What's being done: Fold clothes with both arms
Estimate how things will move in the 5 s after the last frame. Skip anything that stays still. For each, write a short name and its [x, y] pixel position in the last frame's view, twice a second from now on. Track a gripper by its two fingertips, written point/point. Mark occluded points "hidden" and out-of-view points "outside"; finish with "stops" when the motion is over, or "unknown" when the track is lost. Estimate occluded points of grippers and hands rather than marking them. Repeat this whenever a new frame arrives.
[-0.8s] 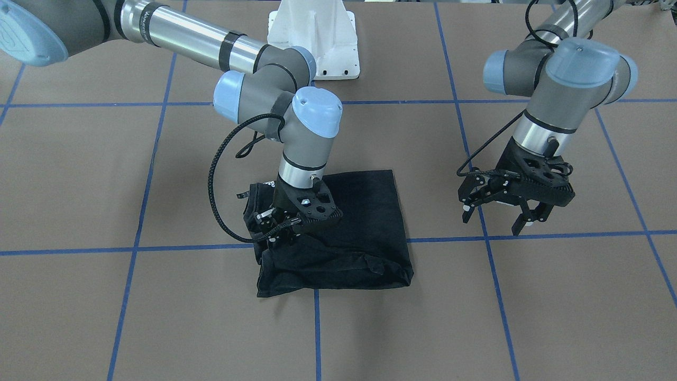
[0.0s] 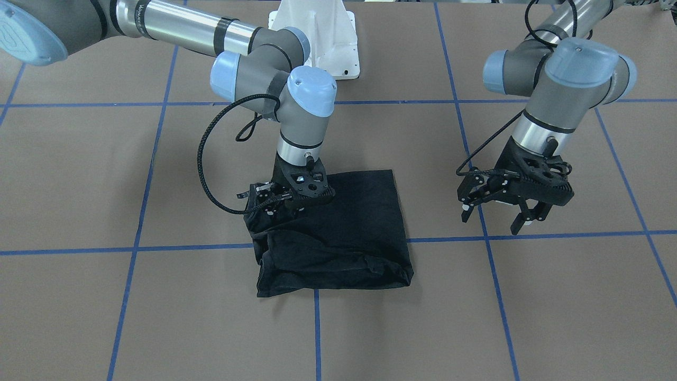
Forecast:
black folded garment: [330, 233] [327, 237] [323, 241] [320, 245] stops
robot's left gripper: [511, 232]/[465, 221] [511, 232]/[465, 220] [510, 228]/[464, 216] [516, 212]/[470, 200] [542, 163]/[493, 152] [610, 152]/[559, 142] outside/[649, 137] outside outside outside outside
robot's right gripper: [292, 217]/[273, 220] [283, 250]/[265, 252] [266, 290]/[252, 291] [275, 278]/[237, 281] [204, 217]/[151, 221] [62, 162]/[5, 169] outside outside outside outside outside

